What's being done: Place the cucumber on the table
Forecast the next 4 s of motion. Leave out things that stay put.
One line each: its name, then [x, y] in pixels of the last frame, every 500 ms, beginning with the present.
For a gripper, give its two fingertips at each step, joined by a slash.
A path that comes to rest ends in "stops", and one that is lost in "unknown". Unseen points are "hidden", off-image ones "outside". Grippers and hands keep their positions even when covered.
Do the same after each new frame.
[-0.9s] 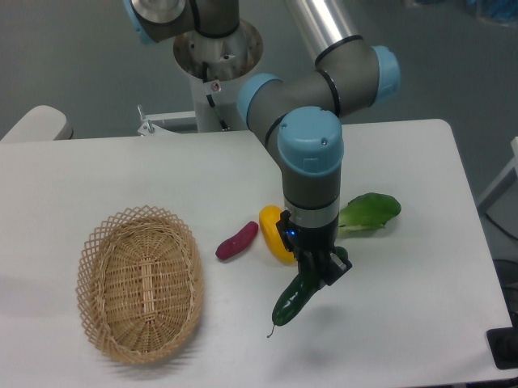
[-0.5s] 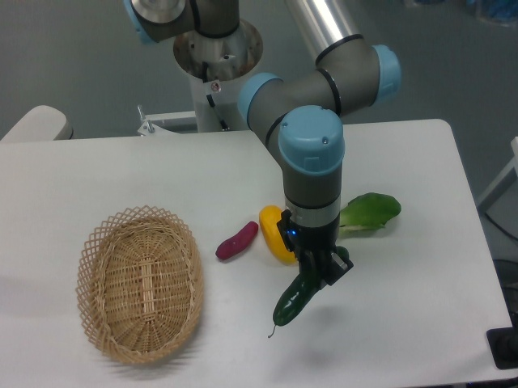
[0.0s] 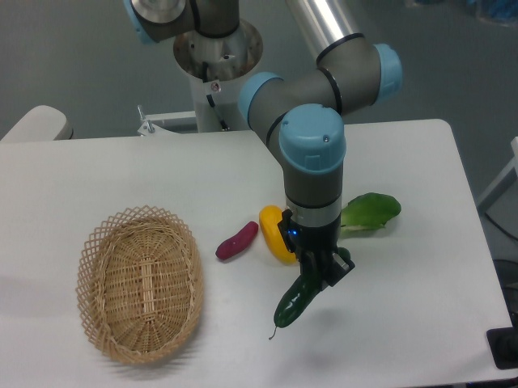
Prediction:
dark green cucumber: [310, 287] [306, 292] [297, 299] [277, 302] [265, 305] [263, 308] stops
black robot gripper: [304, 277]/[322, 287] [300, 283]/[318, 292] [290, 291]/[309, 299] [270, 295]/[288, 301] [257, 298]/[276, 304] [254, 300]/[275, 308] [247, 296]/[289, 314] [257, 291]/[309, 316] [262, 288]/[320, 317]

